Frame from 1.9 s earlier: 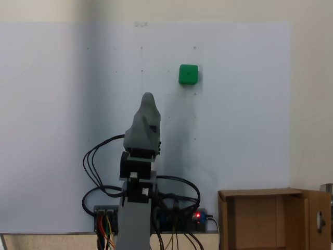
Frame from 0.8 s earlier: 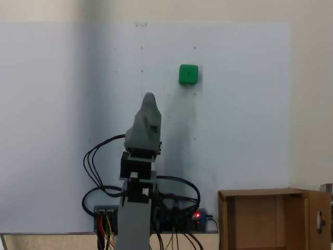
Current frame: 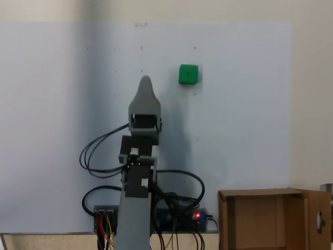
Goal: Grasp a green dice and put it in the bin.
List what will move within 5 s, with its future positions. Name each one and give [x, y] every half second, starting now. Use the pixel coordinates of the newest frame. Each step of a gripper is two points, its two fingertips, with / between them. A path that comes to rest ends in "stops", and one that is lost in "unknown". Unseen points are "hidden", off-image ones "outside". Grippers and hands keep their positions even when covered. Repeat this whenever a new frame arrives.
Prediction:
gripper: [147, 75]/[148, 91] [148, 71]/[148, 96] [160, 99]/[158, 129] [179, 93]/[175, 124] [182, 74]/[179, 105] [187, 67]/[183, 96] [193, 58]/[186, 87] [189, 58]/[183, 86] [192, 53]/[185, 81] [193, 55]/[187, 82] [191, 58]/[185, 84]

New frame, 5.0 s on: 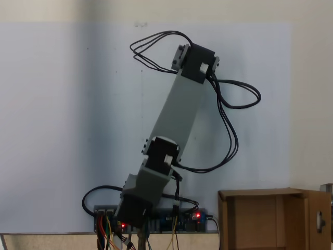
gripper: [191, 58]/[185, 84] [188, 62]/[182, 87] [189, 65]/[185, 84] [191, 69]/[188, 81] [198, 63]/[194, 78] [220, 91]/[212, 105] [289, 192]/[271, 196] [300, 245]/[282, 242] [293, 237]/[274, 236] [317, 232]/[282, 231] outside/[312, 212]

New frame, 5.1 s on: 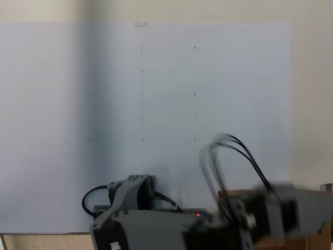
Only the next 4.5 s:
gripper: outside/[305, 189] [212, 41]/[193, 66] [170, 59]/[161, 83] [150, 56]/[145, 73] [151, 56]/[147, 67] [152, 64]/[148, 69] [160, 76]/[156, 80] [158, 92]/[154, 88] [144, 106]/[141, 96] [143, 106]/[140, 98]

